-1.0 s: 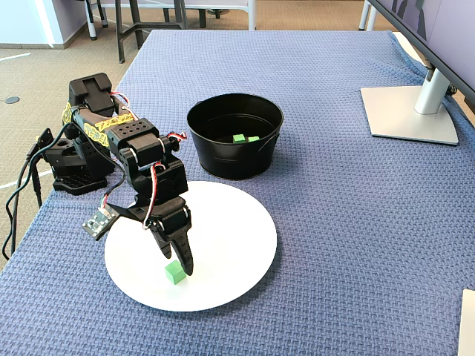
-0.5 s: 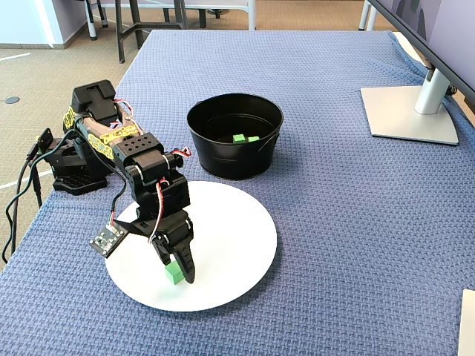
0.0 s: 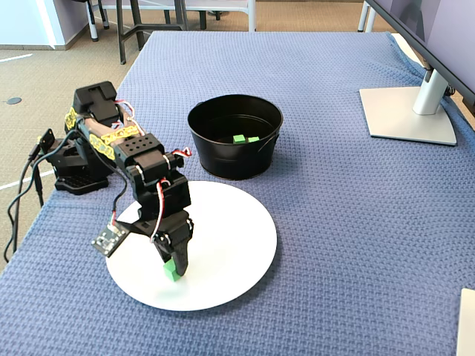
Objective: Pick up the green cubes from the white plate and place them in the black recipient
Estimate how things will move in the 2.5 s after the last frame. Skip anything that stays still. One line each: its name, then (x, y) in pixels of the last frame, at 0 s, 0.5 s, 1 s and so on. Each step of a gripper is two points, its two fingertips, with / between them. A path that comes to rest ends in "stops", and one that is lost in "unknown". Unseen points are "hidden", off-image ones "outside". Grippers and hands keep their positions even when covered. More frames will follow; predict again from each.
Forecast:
green cube: (174, 270) (192, 200) (210, 130) hidden hidden hidden
gripper: (171, 271)/(173, 272) (161, 223)/(162, 224) (217, 89)/(219, 88) (212, 102)/(229, 93) (163, 118)/(163, 118) (150, 147)/(150, 147)

